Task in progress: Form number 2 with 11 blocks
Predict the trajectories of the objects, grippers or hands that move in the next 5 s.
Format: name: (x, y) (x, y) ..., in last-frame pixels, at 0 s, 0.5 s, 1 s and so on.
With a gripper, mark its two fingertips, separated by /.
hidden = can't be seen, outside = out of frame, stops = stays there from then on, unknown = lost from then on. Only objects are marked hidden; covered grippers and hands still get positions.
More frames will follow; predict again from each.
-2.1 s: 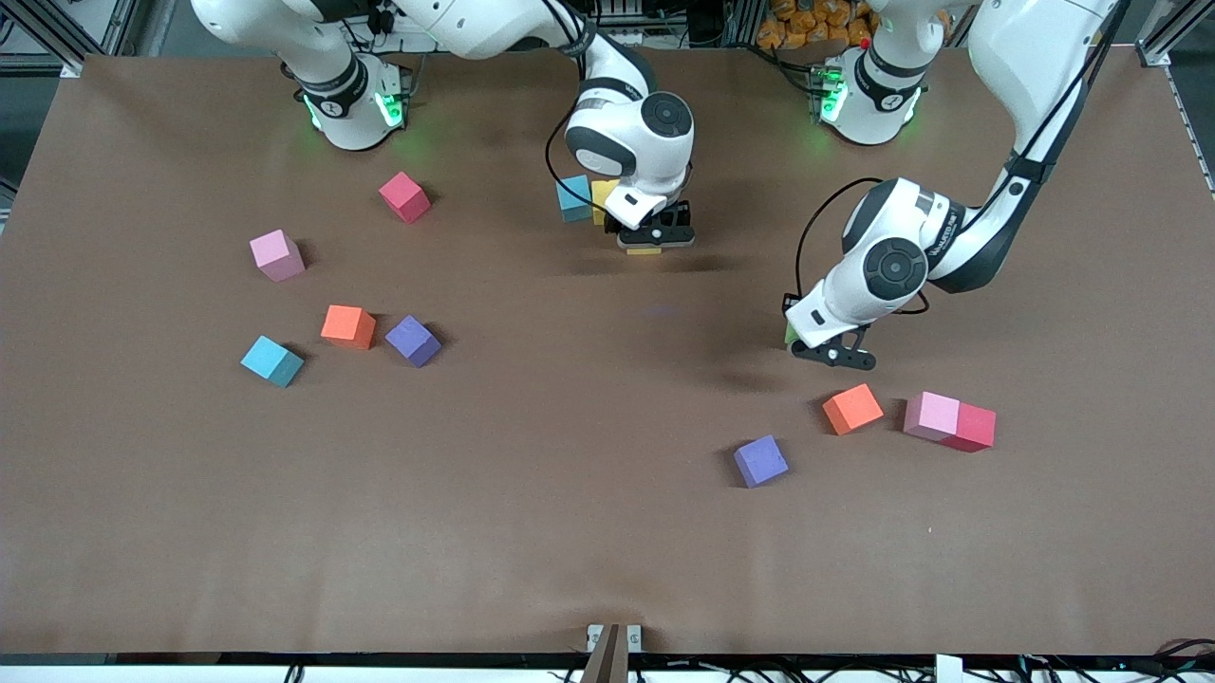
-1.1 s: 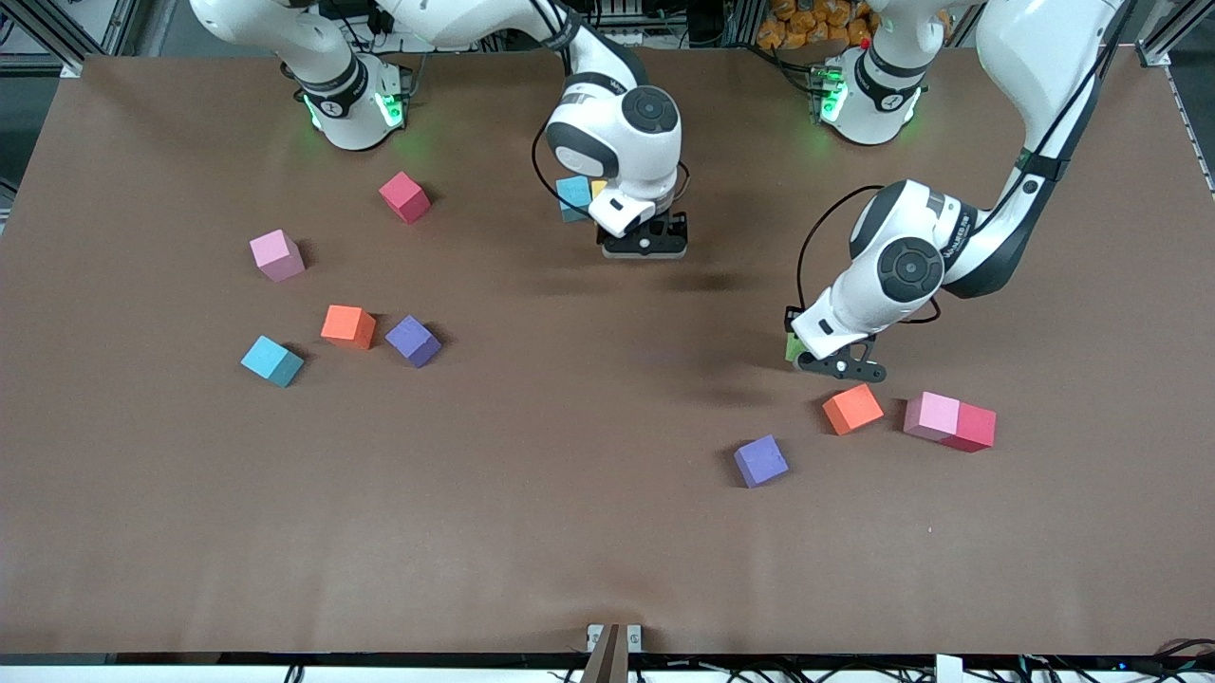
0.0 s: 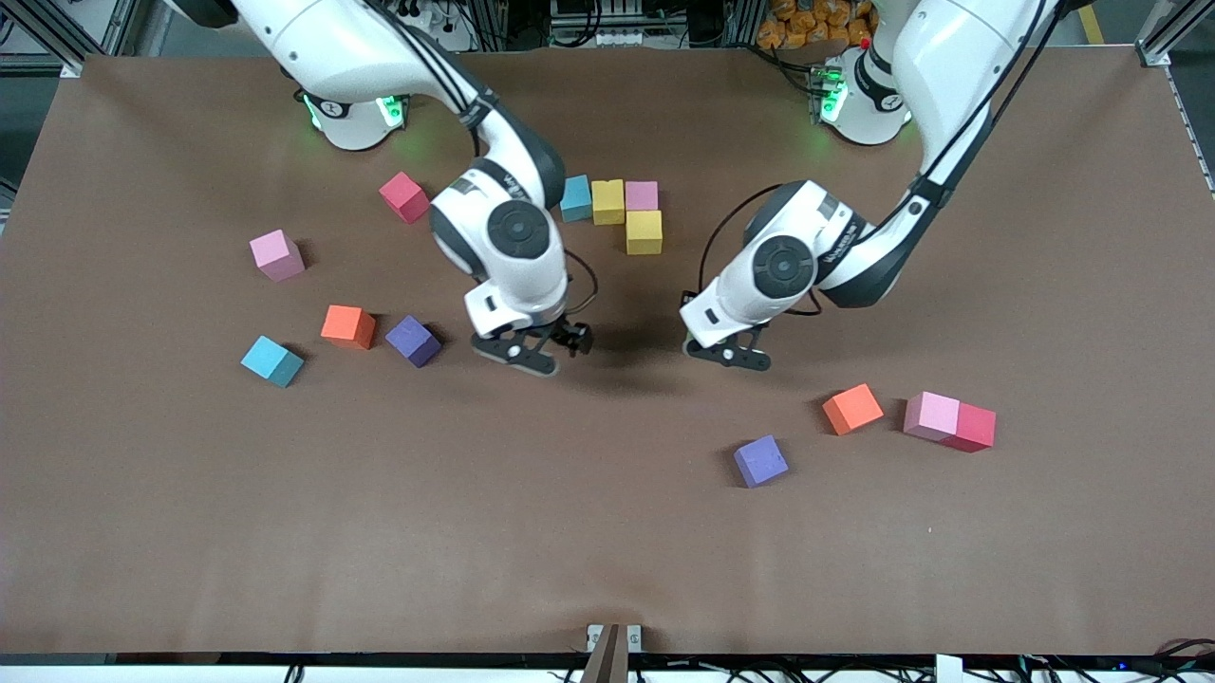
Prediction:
robot's left gripper: (699, 318)/(725, 323) (671, 290)/(697, 296) (649, 275)/(674, 277) (644, 272)/(670, 269) (630, 267)/(656, 264) stops
robot's right gripper: (523, 334)/(572, 351) (481, 341)/(528, 365) (455, 336)/(499, 362) (408, 342)/(447, 376) (382, 343)/(415, 378) (385, 334)/(417, 368) (388, 329)/(419, 362) stops

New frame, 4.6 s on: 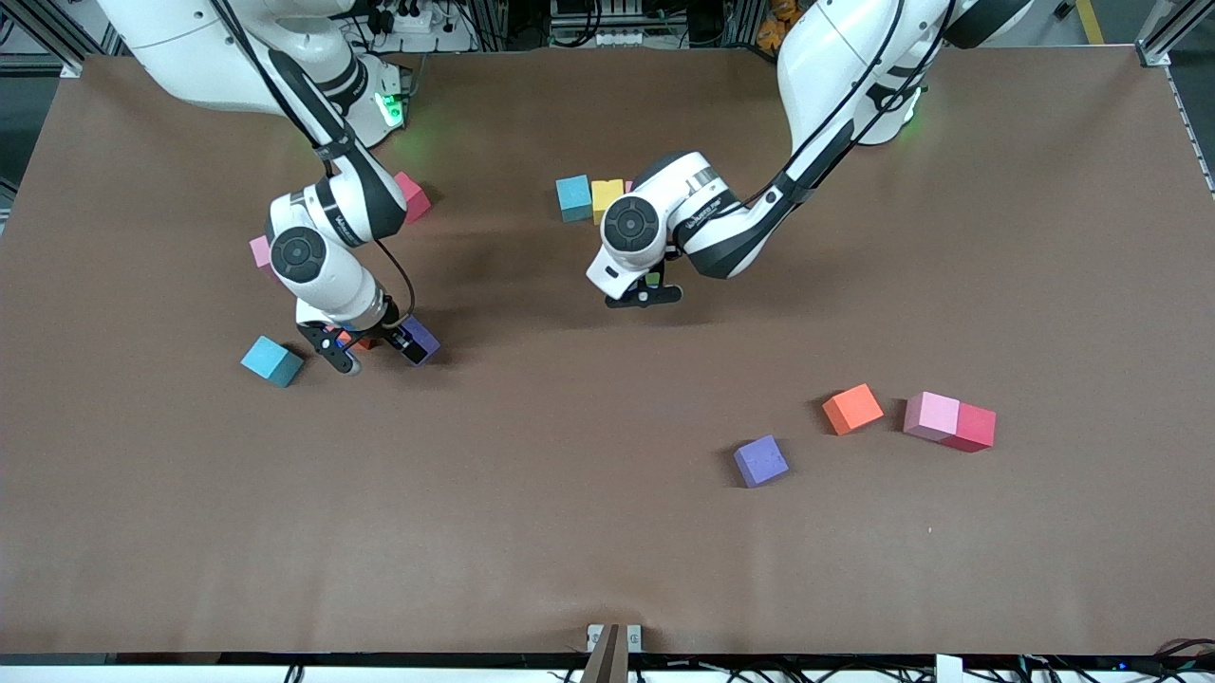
purple block: (412, 340) (411, 338) (419, 335) (455, 320) (506, 296) (549, 275) (585, 269) (597, 266) stops
robot's left gripper: (629, 261)/(653, 258) (628, 260)/(654, 257) (619, 260)/(666, 255) (624, 271)/(673, 264) (671, 318)/(722, 302) (737, 361)/(786, 339) (806, 383)/(857, 366) (836, 392)/(890, 381) (854, 409)/(903, 392) (855, 417)/(904, 400) (847, 419)/(895, 402)
robot's right gripper: (386, 326)/(417, 356) (387, 326)/(418, 355) (396, 333)/(416, 352) (436, 320)/(454, 338) (496, 286)/(510, 307) (539, 265)/(548, 290) (581, 259)/(585, 284) (592, 255)/(594, 281) stops

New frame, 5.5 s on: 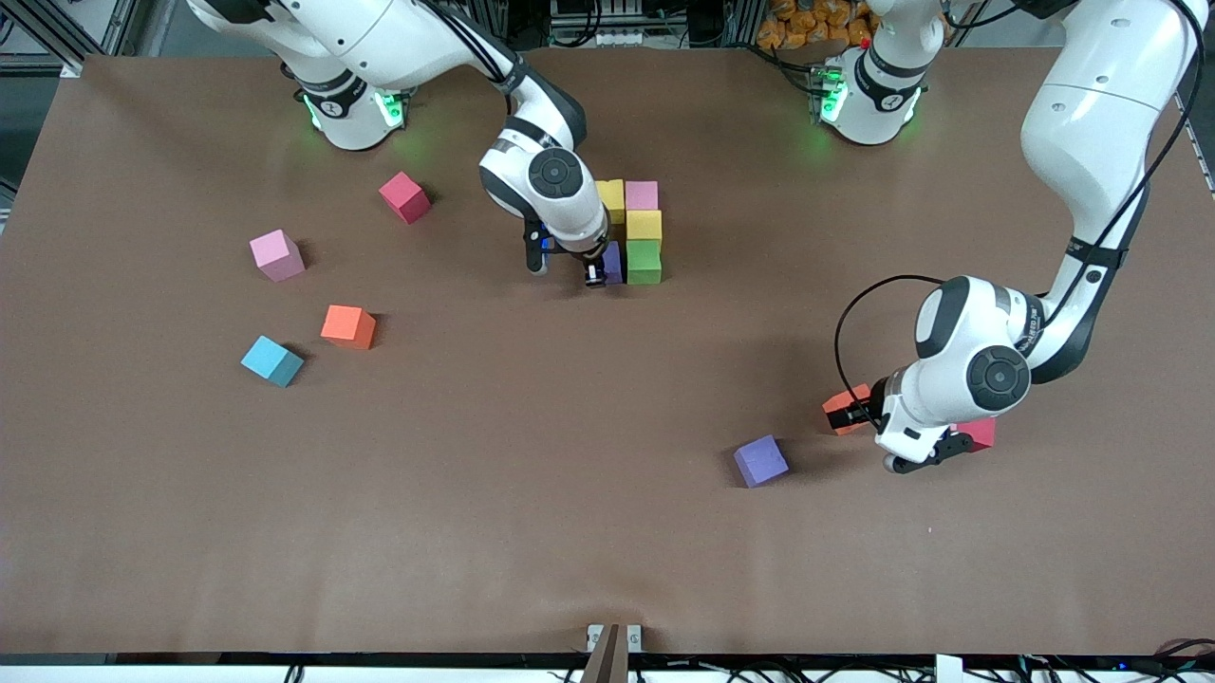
orange block: (852, 408) (852, 408) (854, 408) (856, 407) (864, 405) (862, 401) (851, 395) (826, 390) (802, 381) (756, 365) (713, 348)
robot's left gripper: (837, 419)/(884, 402) (836, 418)/(881, 400) (833, 416)/(878, 400) (842, 420)/(878, 410) (855, 419)/(887, 411) (850, 409)/(883, 402) (842, 404)/(875, 397) (817, 400)/(851, 390) (792, 394)/(824, 381) (753, 380)/(783, 364) (708, 362)/(738, 343)
robot's right gripper: (597, 253)/(599, 279) (599, 256)/(601, 281) (600, 256)/(603, 282) (602, 254)/(605, 279) (597, 247)/(601, 284) (593, 245)/(598, 288) (589, 244)/(596, 288) (577, 251)/(587, 295) (544, 277)/(564, 320) (498, 312)/(524, 355) (418, 348)/(444, 393)

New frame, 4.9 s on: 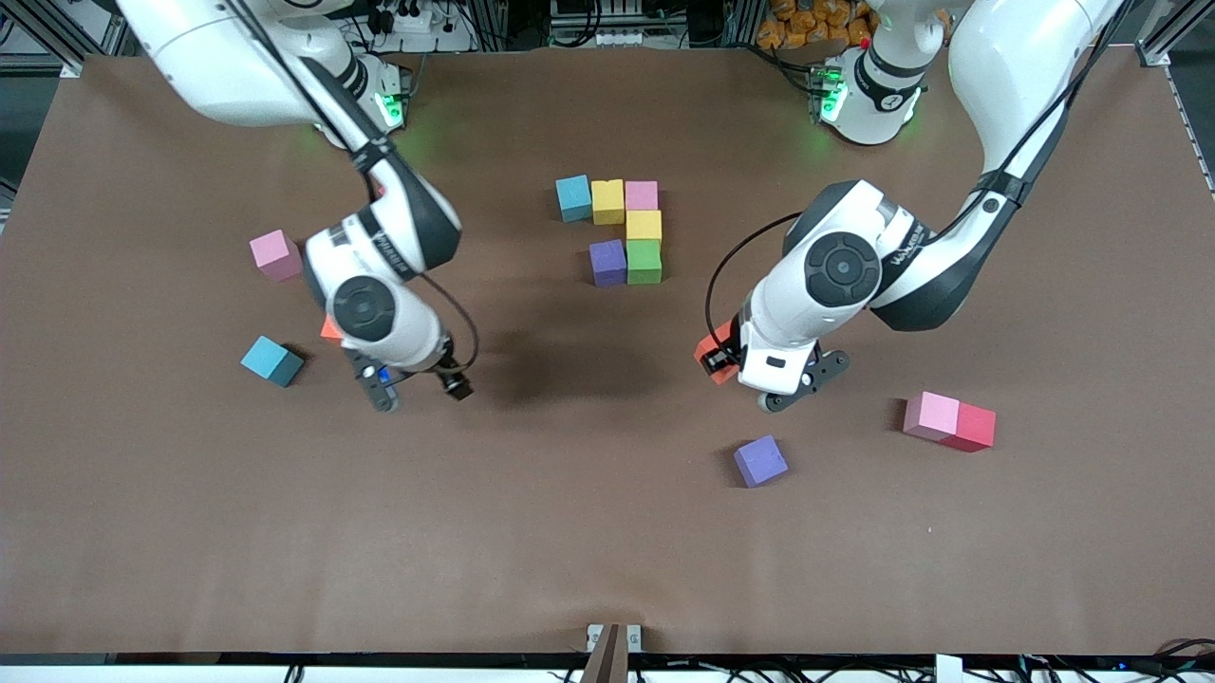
orange block: (721, 353) (682, 331) (629, 304) (571, 278) (562, 269) (560, 262) (559, 256) (562, 257) stops
robot's left gripper: (714, 365)/(744, 346) (677, 344)/(705, 323) (626, 318)/(648, 290) (573, 294)/(583, 262) (553, 271)/(555, 240) (558, 266)/(560, 237) (561, 266)/(563, 238) (567, 273)/(568, 246) stops
robot's right gripper: (435, 339)/(461, 383) (357, 368)/(384, 414) (308, 371)/(340, 414) (289, 374)/(333, 405) (304, 383)/(354, 399) (325, 379)/(377, 385) (325, 372)/(377, 371) (304, 368)/(356, 363) (326, 361)/(379, 353) stops

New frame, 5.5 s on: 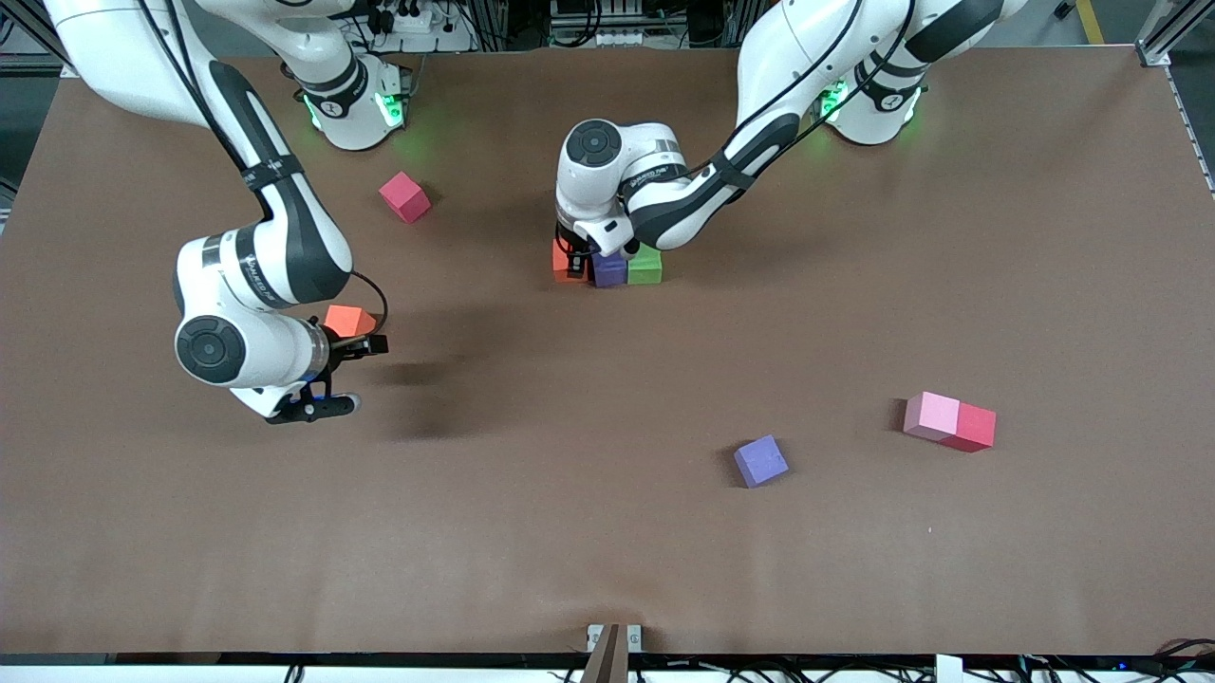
robot's left gripper: (573, 271)/(575, 244) (575, 271)/(577, 244) (579, 271)/(580, 245) (580, 279)/(584, 236) (580, 282)/(583, 239) (576, 281)/(579, 239) (590, 313)/(589, 268) (634, 379)/(632, 329) (686, 418)/(696, 368) (731, 441)/(748, 394) (769, 456)/(799, 417)
robot's right gripper: (324, 355)/(377, 347) (324, 355)/(377, 347) (324, 355)/(377, 348) (323, 356)/(376, 348) (324, 351)/(376, 344) (324, 340)/(376, 333) (306, 333)/(357, 330) (318, 326)/(365, 327) (323, 324)/(369, 326) (325, 328)/(371, 329) (336, 330)/(364, 331)

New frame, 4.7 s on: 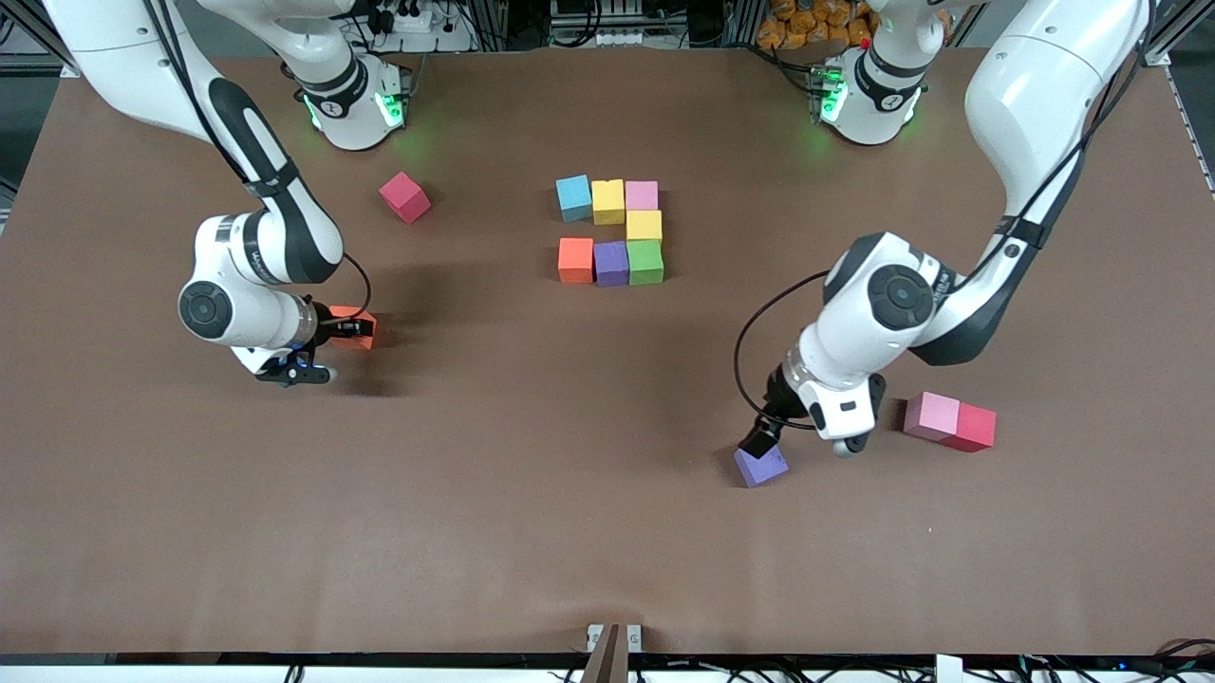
orange block: (351, 326) (360, 332) (398, 345) (473, 336) (561, 319) (575, 309) (578, 304) stops
robot's left gripper: (747, 449)/(768, 404) (782, 459)/(814, 423) (762, 463)/(800, 432) (748, 464)/(789, 436) (745, 467)/(785, 439) (740, 471)/(779, 442) (741, 471)/(780, 443) (749, 468)/(774, 450) stops
robot's right gripper: (330, 329)/(367, 330) (341, 334)/(370, 334) (380, 349)/(410, 349) (458, 337)/(488, 338) (545, 316)/(574, 315) (560, 307)/(588, 308) (562, 303)/(590, 303) (562, 293)/(590, 293) (560, 292)/(588, 292) (560, 293)/(588, 293) (550, 292)/(597, 292)

